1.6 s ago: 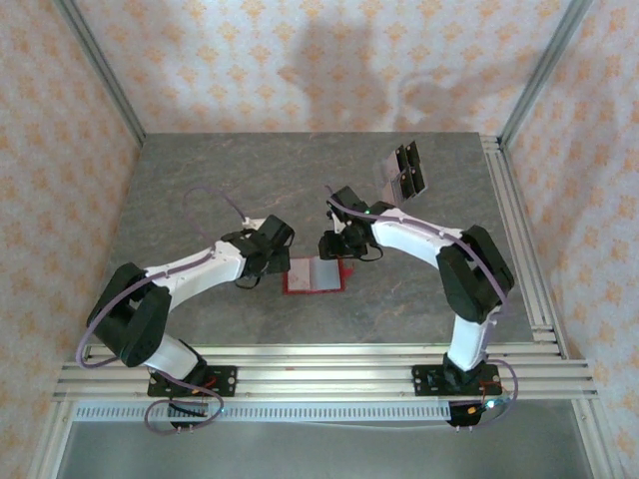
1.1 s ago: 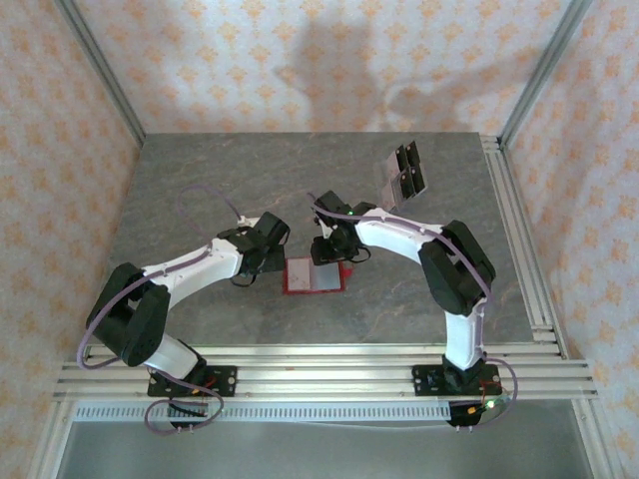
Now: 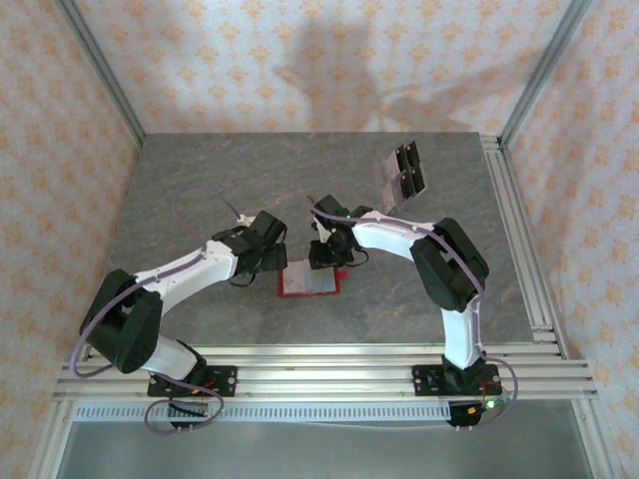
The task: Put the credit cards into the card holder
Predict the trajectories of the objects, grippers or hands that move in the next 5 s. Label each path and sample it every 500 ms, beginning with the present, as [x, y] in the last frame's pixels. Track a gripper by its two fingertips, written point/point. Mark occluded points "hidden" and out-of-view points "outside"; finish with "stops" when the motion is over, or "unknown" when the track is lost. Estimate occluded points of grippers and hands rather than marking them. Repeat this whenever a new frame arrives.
robot's left gripper: [240, 260]/[276, 256] [248, 265]/[283, 262] [249, 266]/[284, 263] [243, 269]/[278, 266] [241, 274]/[276, 270] [241, 274]/[276, 271] [256, 276]/[291, 275] [261, 281]/[295, 281] [264, 284]/[297, 286] stops
robot's right gripper: [315, 267]/[323, 266] [309, 267]/[319, 267] [303, 261]/[313, 261] [308, 262]/[321, 260] [308, 270]/[323, 265] [305, 271]/[314, 269] [300, 272]/[309, 271] stops

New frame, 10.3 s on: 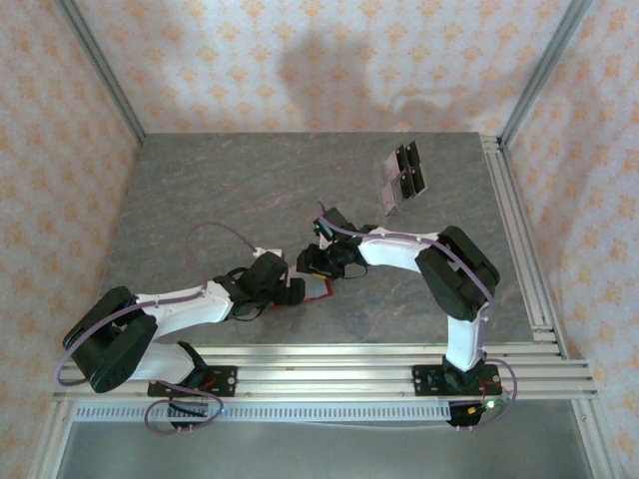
red card holder: [302, 284] [302, 284] [301, 285] [301, 285] [319, 270] stops
robot's left gripper: [268, 286]/[299, 288] [265, 281]/[298, 282] [232, 283]/[268, 277] [223, 292]/[259, 284] [231, 286]/[267, 281] [250, 266]/[286, 263] [262, 256]/[297, 254] stops
robot's right gripper: [300, 271]/[314, 274] [294, 273]/[307, 276] [275, 276]/[288, 279] [276, 280]/[290, 282] [298, 262]/[312, 266] [335, 198]/[350, 201] [381, 187]/[389, 187] [389, 185]/[394, 184] [396, 185]/[396, 185] [395, 185]/[395, 185] [399, 159]/[399, 159]

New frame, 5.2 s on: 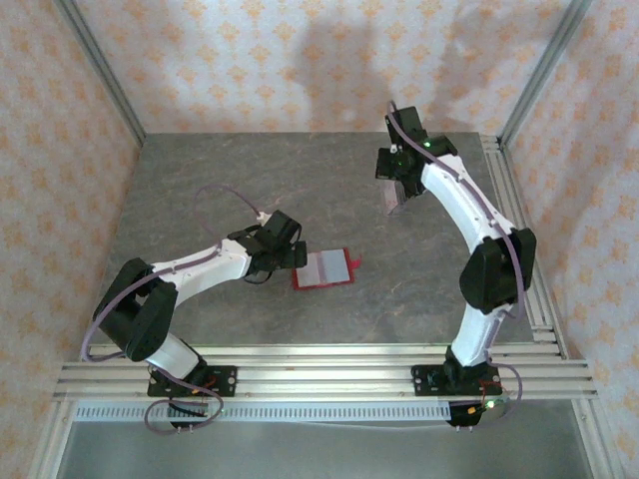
pale pink credit card: [390, 194] [355, 232] [336, 250] [329, 257] [326, 259] [326, 262] stops
robot's left gripper: [263, 255]/[298, 254] [269, 258]/[303, 259] [263, 266]/[298, 270] stops
robot's right gripper: [390, 169]/[390, 169] [360, 224]/[360, 224] [341, 243]/[341, 243] [334, 250]/[334, 250] [331, 251]/[331, 251] [333, 257]/[333, 257] stops

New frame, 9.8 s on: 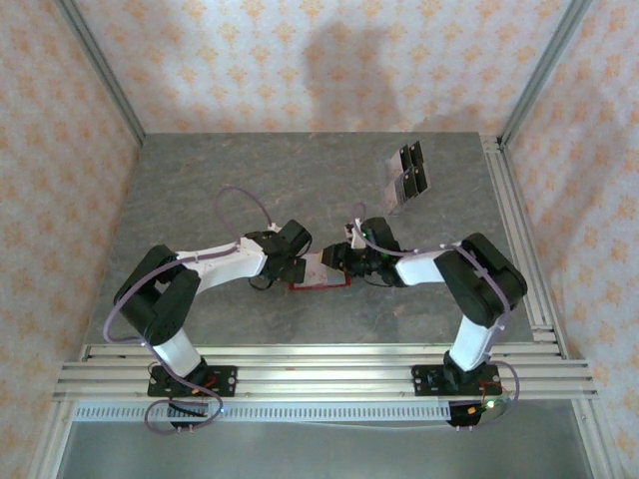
pale pink credit card: [316, 268] [316, 269] [316, 269] [311, 270] [308, 270] [308, 270] [309, 270] [306, 270] [302, 269] [310, 267] [312, 267]
robot's left gripper: [259, 267]/[294, 271] [249, 258]/[284, 259] [243, 268]/[278, 270] stops
robot's right gripper: [320, 259]/[328, 263] [332, 253]/[335, 253] [331, 267]/[331, 267] [327, 268]/[327, 268] [316, 269]/[316, 269] [316, 268]/[316, 268] [323, 273]/[323, 273] [319, 271]/[319, 271] [313, 271]/[313, 271] [329, 266]/[329, 266] [330, 258]/[330, 258]

